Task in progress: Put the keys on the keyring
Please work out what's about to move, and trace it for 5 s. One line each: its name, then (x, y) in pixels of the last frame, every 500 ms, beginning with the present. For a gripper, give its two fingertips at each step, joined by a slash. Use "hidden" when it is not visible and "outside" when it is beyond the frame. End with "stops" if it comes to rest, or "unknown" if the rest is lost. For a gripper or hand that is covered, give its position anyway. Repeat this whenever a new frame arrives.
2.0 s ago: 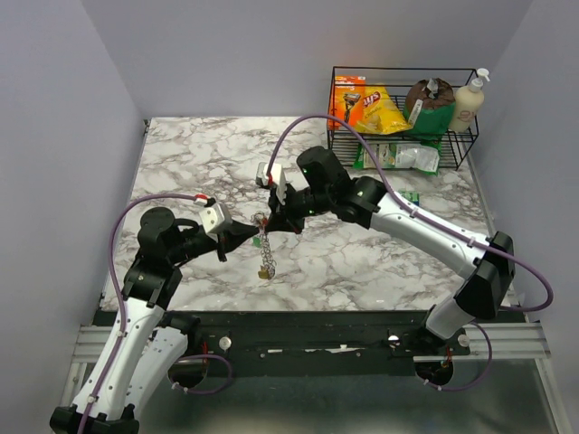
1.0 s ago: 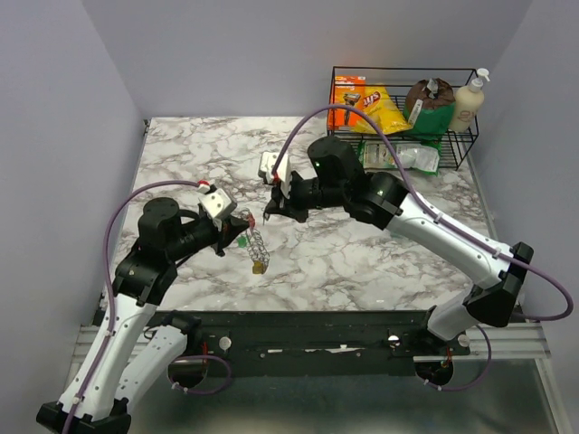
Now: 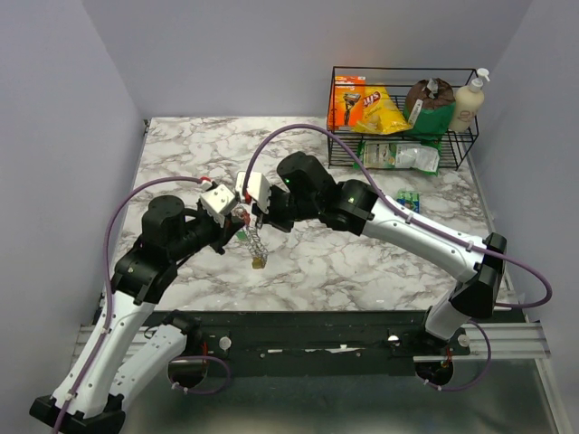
large metal keyring with colored tags: (252, 237) (253, 234) (250, 239) (259, 248) (262, 255) (261, 250) (262, 245) (263, 243) (265, 245) stops
black-headed key: (259, 222) (260, 222) (266, 225) (292, 220) (274, 237) (275, 239) (269, 234) stops
robot's left gripper: (246, 222)/(246, 222) (246, 219)/(246, 219) (245, 225)/(245, 225) (255, 235)/(255, 235) (258, 238)/(258, 238) (257, 233)/(257, 233) (260, 233)/(260, 233) (261, 231)/(261, 231) stops
robot's right gripper: (257, 221)/(257, 221) (257, 222)/(257, 222) (264, 221)/(264, 221) (287, 215)/(287, 215) (274, 236)/(274, 236) (273, 235)/(273, 235) (268, 230)/(268, 230) (266, 230)/(266, 230) (266, 231)/(266, 231) (266, 234)/(266, 234) (283, 245)/(282, 228)

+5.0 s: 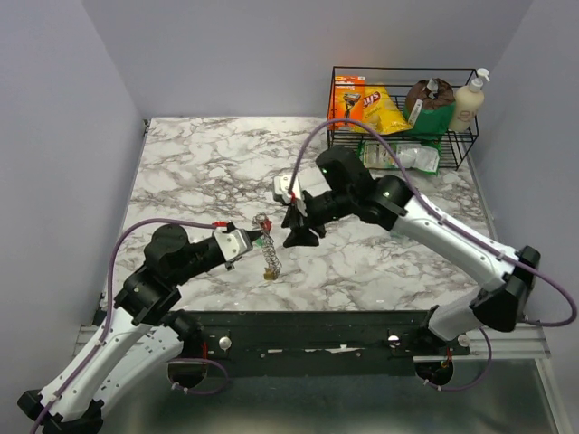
large metal keyring with colored tags: (268, 247) (281, 252) (285, 255) (287, 253) (283, 253) (285, 253) (292, 246) (298, 241) (298, 241) (297, 244) (295, 246)
black-headed key: (267, 232) (282, 238) (286, 240) (289, 238) (286, 236) (290, 240) (294, 231) (300, 227) (302, 227) (299, 229) (293, 232)
robot's left gripper: (264, 233)/(264, 233) (278, 236)/(278, 236) (283, 236)/(283, 236) (283, 237)/(283, 237) (281, 237)/(281, 237) (273, 227)/(276, 235) (275, 221)/(280, 238) (281, 216)/(286, 233) (294, 220)/(297, 228) (298, 224)/(298, 224) (291, 230)/(291, 230)
robot's right gripper: (283, 245)/(282, 228) (294, 246)/(293, 213) (288, 245)/(285, 221) (283, 238)/(283, 235) (282, 234)/(282, 234) (282, 234)/(282, 234) (289, 225)/(289, 225) (295, 222)/(295, 222) (296, 222)/(296, 222) (297, 224)/(297, 223) (301, 229)/(303, 204)

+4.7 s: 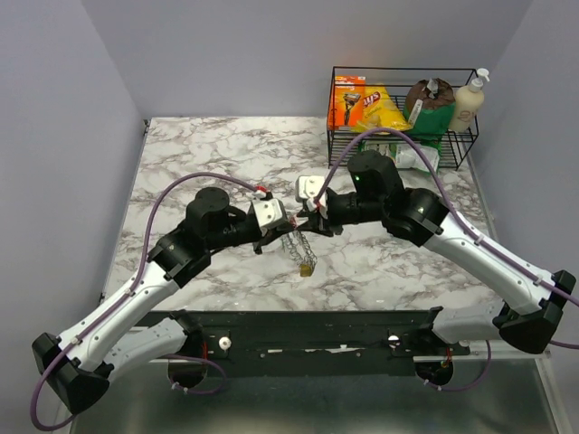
black-headed key: (297, 229) (291, 234) (291, 238) (293, 240) (294, 239) (293, 236) (294, 232) (300, 231) (311, 235) stops
robot's left gripper: (296, 227)/(296, 227) (288, 230)/(288, 230) (288, 232)/(288, 232) (292, 233)/(292, 233) (293, 233)/(293, 233) (291, 229)/(292, 233) (275, 216)/(284, 242) (284, 208)/(293, 231) (296, 215)/(301, 230) (304, 223)/(306, 229) (306, 226)/(306, 226)
robot's right gripper: (297, 228)/(297, 216) (304, 225)/(305, 200) (307, 235)/(303, 210) (299, 238)/(294, 220) (294, 231)/(294, 230) (294, 229)/(294, 229) (293, 228)/(293, 228) (295, 219)/(295, 219) (304, 227)/(304, 227) stops

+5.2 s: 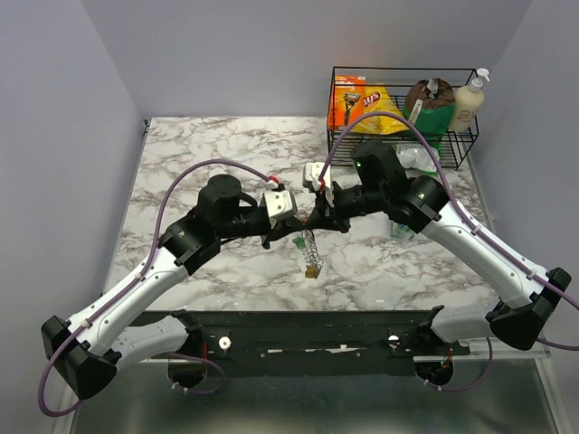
large metal keyring with colored tags: (309, 246) (297, 245) (301, 248) (301, 249) (305, 250) (305, 250) (304, 250) (300, 251) (295, 252) (290, 257) (295, 260)
black-headed key: (308, 232) (299, 233) (296, 234) (298, 235) (301, 236) (301, 235) (301, 236) (301, 238) (300, 241) (299, 245) (300, 248)
robot's left gripper: (305, 225)/(305, 225) (297, 228)/(297, 228) (298, 229)/(298, 229) (298, 229)/(298, 229) (300, 230)/(300, 230) (301, 230)/(301, 230) (300, 231)/(300, 231) (298, 232)/(298, 232) (297, 232)/(297, 232) (294, 237)/(294, 237) (296, 241)/(296, 241)
robot's right gripper: (305, 226)/(305, 226) (307, 233)/(308, 211) (310, 226)/(309, 205) (313, 239)/(307, 220) (308, 231)/(304, 220) (305, 227)/(305, 227) (306, 227)/(306, 227) (303, 226)/(303, 226) (307, 229)/(305, 222) (318, 247)/(309, 219) (308, 246)/(303, 231)

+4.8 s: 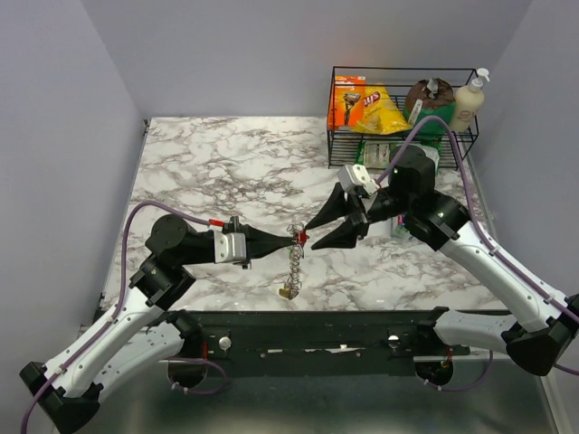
black-headed key: (301, 249) (298, 247) (296, 248) (296, 250) (297, 250) (298, 250) (299, 252) (297, 251) (291, 254) (288, 251) (285, 247)
robot's right gripper: (312, 246)/(306, 228) (305, 248)/(300, 235) (300, 244)/(300, 244) (301, 243)/(301, 243) (299, 243)/(299, 243) (297, 242)/(297, 242) (296, 241)/(296, 241) (295, 242)/(295, 241) (310, 256)/(304, 218) (313, 251)/(312, 208) (314, 251)/(314, 209)

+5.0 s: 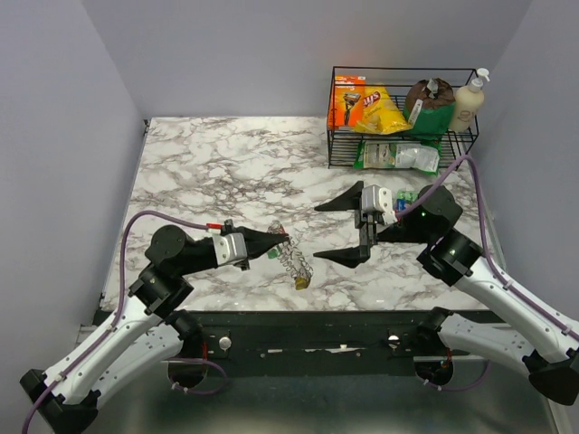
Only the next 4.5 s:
large metal keyring with colored tags: (290, 255) (295, 240) (300, 225) (301, 201) (296, 201) (296, 216) (293, 226) stops
black-headed key: (285, 247) (290, 231) (295, 215) hidden (287, 205) (286, 213) (281, 229) (280, 235) stops
robot's left gripper: (289, 236)/(289, 236) (288, 218)/(288, 218) (294, 205)/(294, 205) (294, 167)/(294, 167) (289, 185)/(289, 185) (282, 217)/(282, 217) (277, 220)/(289, 228) (258, 193)/(285, 210) (242, 176)/(270, 188) (238, 198)/(267, 202)
robot's right gripper: (314, 251)/(315, 209) (315, 253)/(316, 213) (315, 253)/(316, 213) (314, 254)/(316, 215) (314, 260)/(314, 221) (313, 264)/(310, 226) (313, 266)/(309, 227) (316, 267)/(312, 227) (325, 272)/(320, 231) (315, 246)/(325, 214)

